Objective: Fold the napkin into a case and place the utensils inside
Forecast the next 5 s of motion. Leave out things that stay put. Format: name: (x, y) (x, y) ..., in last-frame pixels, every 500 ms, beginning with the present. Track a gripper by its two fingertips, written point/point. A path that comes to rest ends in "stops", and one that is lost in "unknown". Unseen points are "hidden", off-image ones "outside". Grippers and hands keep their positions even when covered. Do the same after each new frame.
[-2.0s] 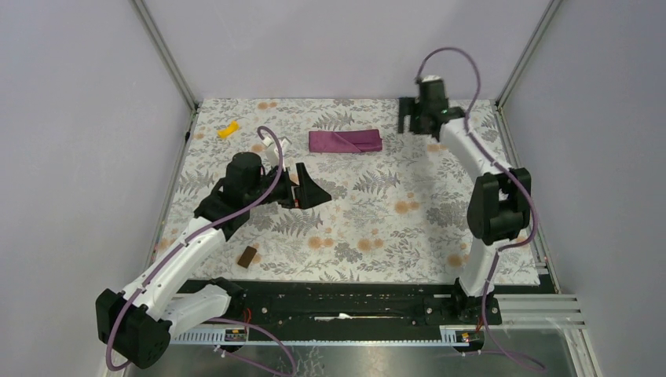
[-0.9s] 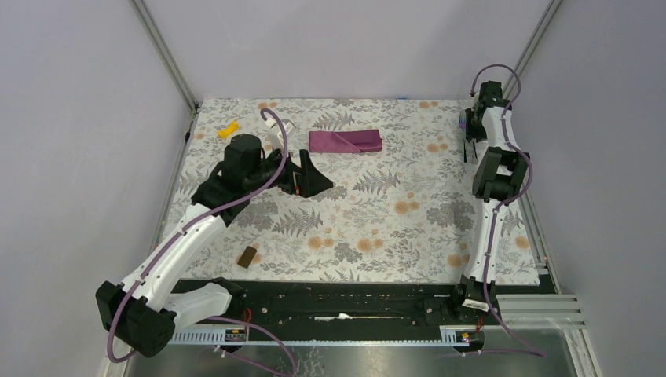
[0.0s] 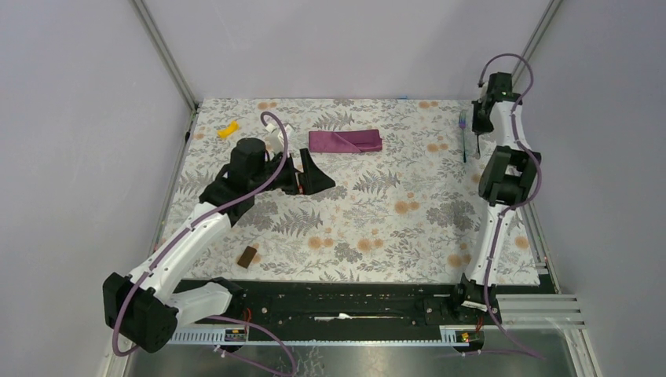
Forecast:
silver spoon: (478, 136) (379, 143) (335, 145) (326, 148) (325, 162) (324, 169) (324, 170) (328, 170) (330, 171) stops
robot's left gripper: (316, 182)/(334, 182) (338, 166)/(348, 163) (346, 159)/(348, 159) (328, 157)/(328, 157) (322, 175)/(322, 175) (318, 179)/(318, 179) (317, 180)/(317, 180) (318, 182)/(318, 182) (320, 185)/(320, 185) (326, 190)/(326, 190) (329, 189)/(329, 189)
robot's right gripper: (477, 133)/(477, 133) (364, 121)/(364, 121) (334, 140)/(334, 140) (336, 129)/(345, 129) (336, 133)/(342, 132) (336, 141)/(342, 139) (338, 142)/(344, 140) (336, 151)/(342, 148) (345, 155)/(351, 151) (351, 160)/(353, 157) (352, 159)/(353, 156)

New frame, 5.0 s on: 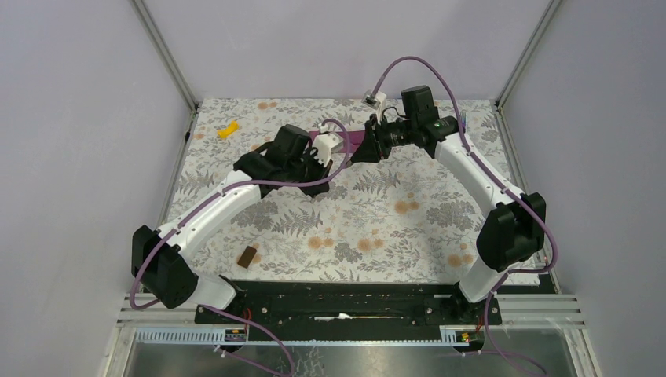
silver spoon: (333, 174) (336, 168) (374, 142) (368, 140) (362, 138) (355, 134) (345, 134) (342, 134) (347, 136) stops
robot's left gripper: (329, 189)/(329, 189) (309, 168)/(319, 172) (316, 160)/(319, 158) (318, 137)/(320, 136) (314, 141)/(316, 140) (314, 144)/(316, 142) (314, 144)/(316, 142) (314, 143)/(316, 142) (312, 144)/(318, 140) (312, 141)/(318, 136) (319, 157)/(326, 154)
robot's right gripper: (352, 159)/(353, 156) (362, 149)/(362, 149) (397, 137)/(397, 137) (395, 124)/(395, 124) (390, 129)/(390, 129) (379, 131)/(379, 131) (367, 131)/(367, 131) (362, 132)/(362, 132) (363, 135)/(370, 138) (433, 124)/(453, 123) (455, 135)/(466, 135)

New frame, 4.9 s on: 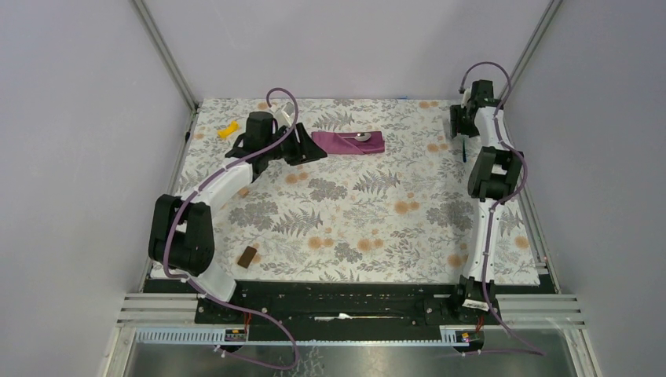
iridescent blue fork: (463, 137) (454, 154) (429, 175) (429, 174) (430, 173) (430, 173) (422, 177) (412, 165) (394, 143) (387, 135) (380, 136)
robot's left gripper: (319, 157)/(326, 154) (318, 158)/(325, 156) (314, 158)/(321, 156) (313, 157)/(319, 155) (315, 158)/(321, 156) (315, 159)/(321, 157) (316, 161)/(322, 159) (311, 163)/(317, 159) (309, 148)/(316, 143) stops
robot's right gripper: (453, 136)/(468, 135) (455, 151)/(455, 151) (419, 173)/(432, 185) (436, 142)/(458, 145) (441, 149)/(455, 153) (441, 151)/(449, 156) (436, 161)/(437, 161) (439, 154)/(439, 154) (420, 128)/(420, 128) (415, 123)/(415, 123) (405, 126)/(405, 126)

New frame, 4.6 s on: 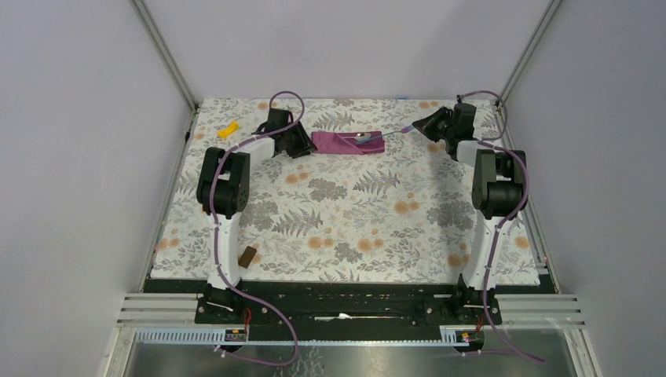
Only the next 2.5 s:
iridescent blue fork: (386, 134) (378, 137) (369, 139) (360, 142) (354, 144) (354, 145)
robot's right gripper: (413, 124)/(413, 124) (400, 126)/(400, 126) (386, 130)/(386, 130) (375, 137)/(375, 137) (373, 141)/(373, 141) (372, 140)/(380, 147)

